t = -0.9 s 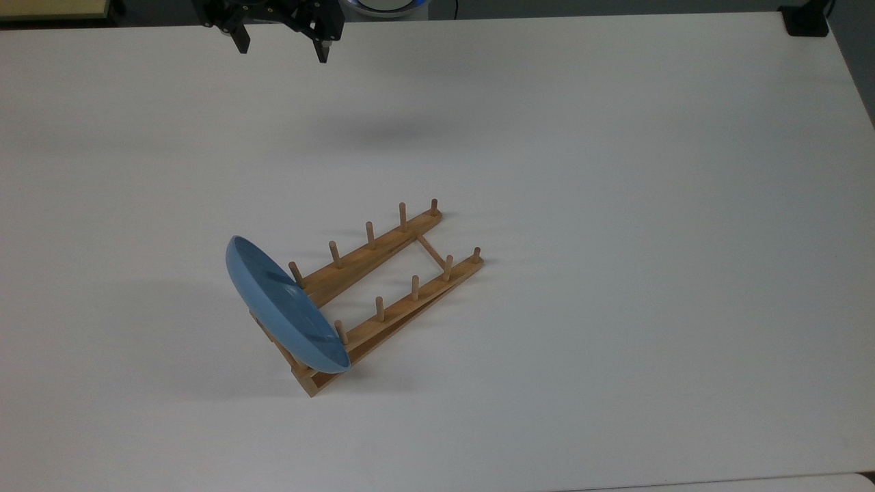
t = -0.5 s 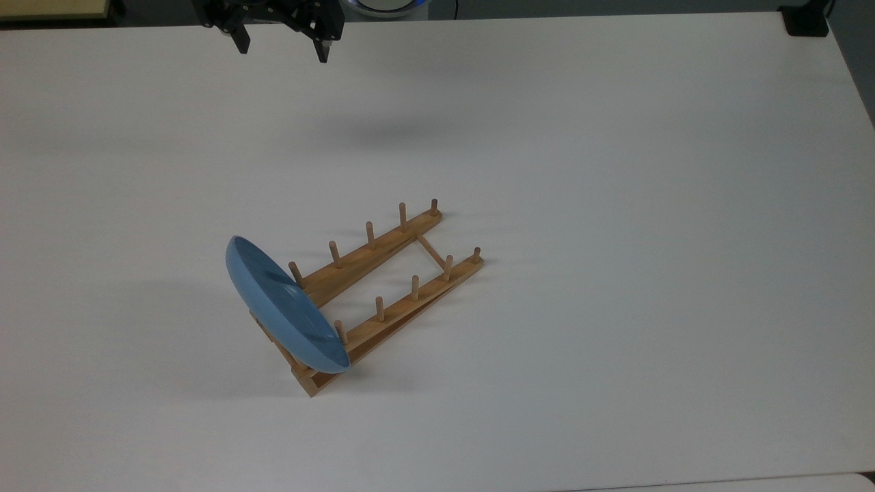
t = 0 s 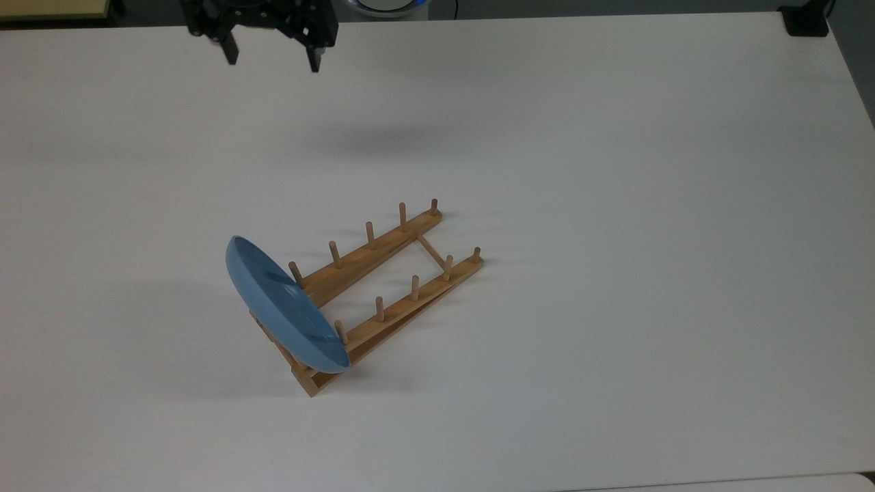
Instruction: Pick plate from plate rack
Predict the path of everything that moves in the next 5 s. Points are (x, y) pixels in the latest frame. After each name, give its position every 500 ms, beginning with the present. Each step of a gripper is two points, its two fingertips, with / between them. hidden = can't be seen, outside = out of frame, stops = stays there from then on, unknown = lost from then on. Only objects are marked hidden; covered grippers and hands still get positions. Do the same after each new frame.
blue plate: (287, 305) (287, 305) (287, 305) (287, 305) (284, 309) (266, 309) (244, 283) (273, 190) (325, 122) (347, 146) (349, 155)
gripper: (237, 61)/(312, 68) (162, 106)/(254, 121) (210, 224)/(279, 230) (207, 247)/(255, 251) (218, 275)/(236, 277) (205, 269)/(212, 270) (160, 227)/(168, 230) (211, 154)/(216, 155) (269, 115)/(273, 114) (298, 146)/(302, 146) (277, 171)/(308, 167)

